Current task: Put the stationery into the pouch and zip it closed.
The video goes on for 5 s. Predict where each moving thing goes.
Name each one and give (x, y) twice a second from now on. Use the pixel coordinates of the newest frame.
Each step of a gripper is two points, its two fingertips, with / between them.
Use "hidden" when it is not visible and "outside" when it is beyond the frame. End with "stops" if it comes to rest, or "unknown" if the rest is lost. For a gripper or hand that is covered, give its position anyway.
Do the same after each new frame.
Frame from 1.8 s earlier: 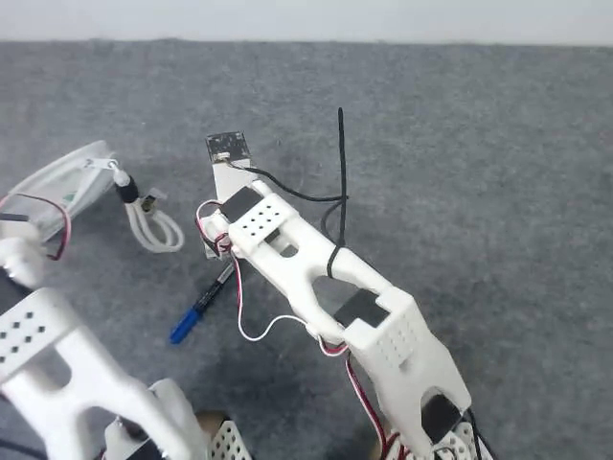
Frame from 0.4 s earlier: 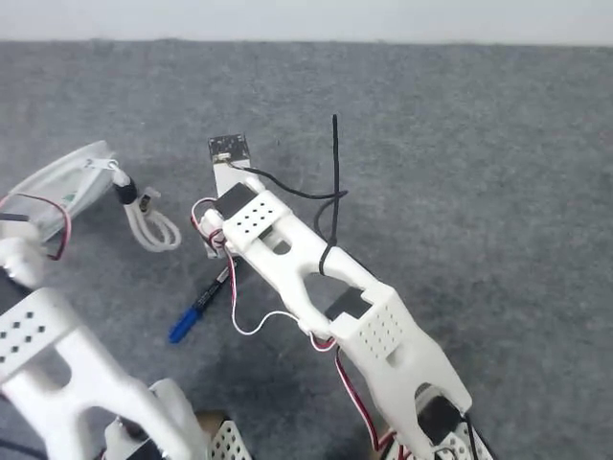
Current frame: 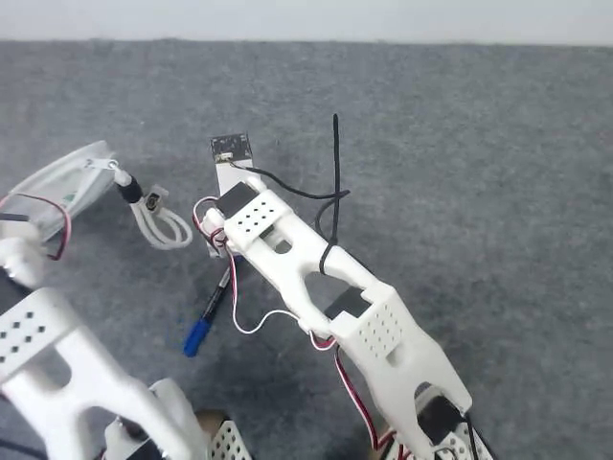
blue and black marker: (216, 299) (249, 305) (259, 309) (264, 311) (263, 312) (260, 309) (269, 295) (301, 279) (300, 264) (280, 233) (271, 205)
translucent zipper pouch: (56, 194) (56, 194) (56, 194) (56, 194) (56, 194) (68, 189) (116, 182) (189, 180) (214, 180) stops
coiled white cable zipper pull: (154, 213) (151, 213) (149, 213) (149, 214) (151, 214) (160, 211) (198, 213) (262, 226) (278, 233) stops
left gripper: (34, 218)/(40, 226) (34, 218)/(40, 226) (34, 218)/(40, 226) (34, 218)/(40, 226) (34, 218)/(40, 226) (41, 213)/(48, 220) (80, 199)/(87, 207) (148, 186)/(156, 195) (171, 184)/(178, 193) stops
right gripper: (225, 258)/(243, 261) (233, 266)/(246, 264) (236, 271)/(250, 267) (239, 275)/(253, 269) (239, 277)/(254, 271) (234, 269)/(248, 264) (242, 247)/(256, 242) (278, 217)/(293, 212) (283, 203)/(304, 196) (281, 186)/(299, 178) (287, 178)/(303, 169)

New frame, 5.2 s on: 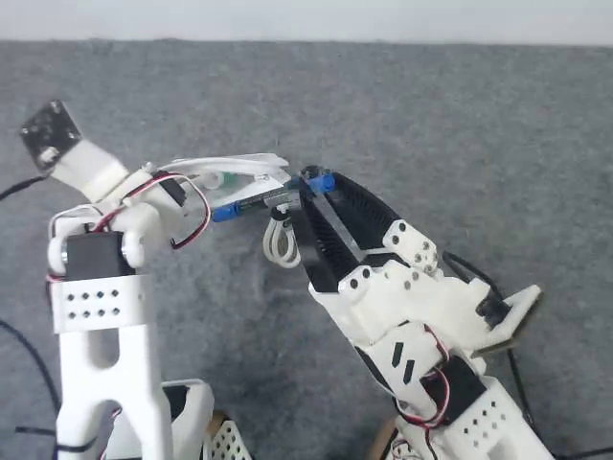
blue and black marker: (272, 198) (272, 176) (263, 172) (249, 183) (235, 194) (222, 205) (196, 205) (170, 205) (166, 205) stops
translucent zipper pouch: (218, 181) (218, 181) (218, 181) (218, 180) (216, 179) (215, 178) (194, 185) (174, 192) (169, 193) stops
coiled white cable zipper pull: (281, 233) (282, 234) (283, 232) (286, 234) (292, 239) (298, 245) (269, 244) (239, 243) (238, 247) stops
left gripper: (175, 184)/(183, 194) (175, 184)/(183, 194) (175, 184)/(183, 194) (176, 184)/(184, 194) (177, 185)/(185, 195) (178, 186)/(186, 195) (150, 188)/(158, 197) (123, 190)/(129, 198) (116, 191)/(123, 199) stops
right gripper: (292, 179)/(307, 169) (291, 157)/(307, 147) (268, 159)/(283, 149) (242, 175)/(255, 161) (223, 190)/(236, 169) (204, 204)/(217, 176) (209, 221)/(229, 186) (214, 239)/(240, 196) (208, 240)/(234, 203) (205, 237)/(229, 208) (207, 235)/(227, 211)

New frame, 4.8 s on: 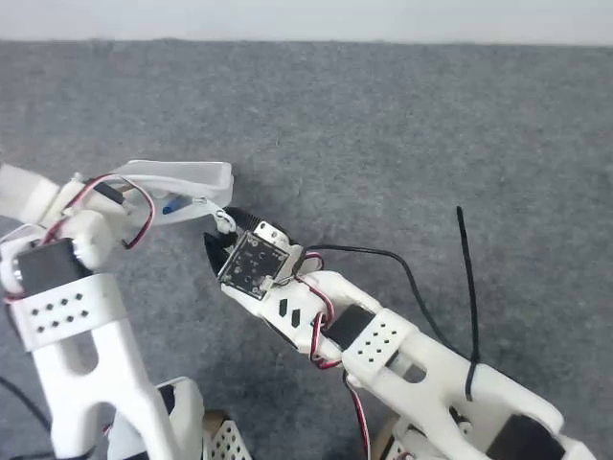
blue and black marker: (166, 205) (165, 206) (165, 208) (164, 212) (161, 217) (242, 230) hidden hidden hidden (277, 199) (282, 198)
translucent zipper pouch: (169, 193) (169, 193) (169, 193) (168, 194) (179, 191) (233, 192) (278, 207) (293, 216) (301, 208) (308, 199) (314, 196)
coiled white cable zipper pull: (236, 248) (240, 249) (243, 254) (244, 264) (258, 289) (269, 319) (269, 319) (279, 305) (296, 284) (310, 270) (317, 266)
left gripper: (116, 191)/(123, 199) (116, 191)/(123, 199) (116, 191)/(123, 199) (116, 191)/(123, 200) (143, 184)/(152, 191) (231, 187)/(241, 191) (296, 217)/(306, 223) (280, 230)/(301, 251) (233, 236)/(273, 265) (213, 235)/(261, 269) (237, 226)/(276, 263)
right gripper: (204, 232)/(225, 207) (211, 239)/(229, 216) (214, 245)/(230, 225) (216, 253)/(228, 238) (228, 281)/(237, 269) (236, 310)/(243, 296) (236, 310)/(243, 295) (246, 295)/(258, 280) (265, 271)/(282, 256) (281, 253)/(300, 239) (288, 248)/(309, 234)

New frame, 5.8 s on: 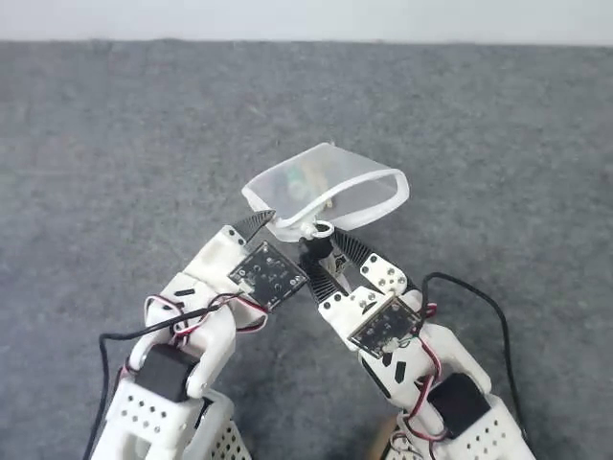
blue and black marker: (290, 195) (290, 191) (290, 190) (291, 190) (292, 190) (291, 190) (296, 192) (303, 195) (311, 199) (302, 195) (297, 193)
translucent zipper pouch: (323, 191) (323, 182) (323, 180) (321, 177) (320, 175) (320, 174) (324, 173) (331, 172) (337, 171) (327, 172) (321, 180)
coiled white cable zipper pull: (328, 261) (329, 259) (339, 248) (349, 239) (360, 226) (372, 209) (380, 194) (386, 180) (391, 166) (361, 182) (343, 192)
left gripper: (275, 211)/(300, 252) (291, 215)/(299, 229) (293, 215)/(299, 223) (290, 211)/(296, 220) (288, 209)/(295, 218) (288, 208)/(295, 217) (287, 208)/(298, 219) (286, 209)/(303, 224) (284, 210)/(307, 228) (282, 210)/(319, 240) (279, 216)/(327, 251)
right gripper: (301, 241)/(322, 226) (302, 240)/(323, 225) (315, 229)/(336, 214) (324, 220)/(344, 204) (334, 205)/(353, 189) (347, 184)/(364, 171) (356, 168)/(372, 156) (362, 156)/(377, 143) (367, 144)/(383, 131) (336, 160)/(352, 148) (318, 168)/(334, 157)

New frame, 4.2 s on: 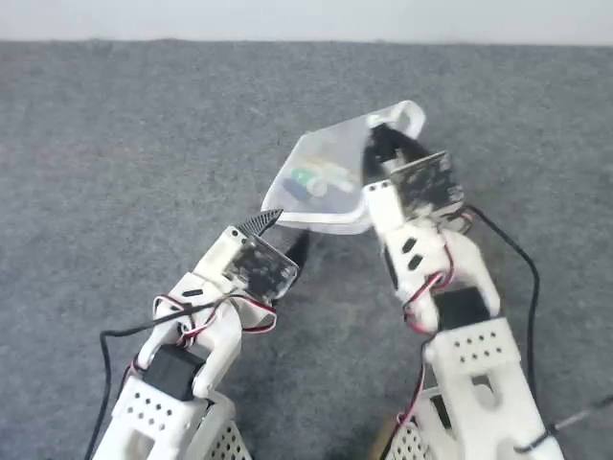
blue and black marker: (314, 200) (294, 191) (299, 195) hidden hidden hidden hidden hidden hidden hidden hidden
translucent zipper pouch: (340, 171) (318, 173) (323, 184) (321, 186) (311, 190) (303, 192) (300, 187) (299, 185) (297, 182) (296, 181) (298, 186)
coiled white cable zipper pull: (393, 161) (340, 196) (346, 189) (338, 193) (337, 203) (345, 205) (380, 179) (383, 174) (386, 168) (389, 164) (386, 168)
left gripper: (284, 210)/(309, 230) (282, 210)/(326, 247) (277, 220)/(328, 254) (274, 218)/(323, 248) (275, 216)/(304, 233) (275, 214)/(288, 220) (272, 212)/(285, 219) (270, 209)/(282, 216) (268, 206)/(280, 213) (264, 203)/(281, 213) (256, 204)/(298, 226)
right gripper: (370, 139)/(385, 126) (314, 173)/(330, 163) (320, 164)/(336, 153) (312, 169)/(329, 158) (310, 180)/(325, 168) (316, 184)/(332, 170) (352, 158)/(372, 145) (356, 151)/(376, 139) (361, 145)/(381, 134) (365, 140)/(384, 129) (363, 144)/(392, 128)

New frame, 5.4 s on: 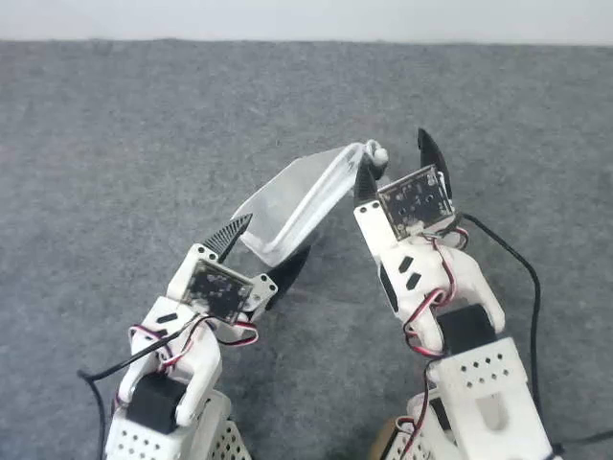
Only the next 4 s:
translucent zipper pouch: (299, 199) (308, 223) (318, 247) (326, 265) stops
coiled white cable zipper pull: (376, 186) (377, 225) (378, 264) (378, 295) stops
left gripper: (253, 213)/(311, 244) (229, 204)/(273, 225) (204, 195)/(235, 205) (180, 185)/(196, 186) (165, 174)/(171, 174) (171, 174)/(177, 175) (184, 193)/(190, 193) (191, 210)/(197, 211) (192, 212)/(197, 213)
right gripper: (365, 153)/(420, 127) (361, 163)/(399, 146) (357, 173)/(377, 164) (353, 179)/(360, 177) (358, 173)/(364, 171) (381, 168)/(388, 166) (427, 173)/(435, 171) (468, 197)/(475, 196) (461, 235)/(468, 235)

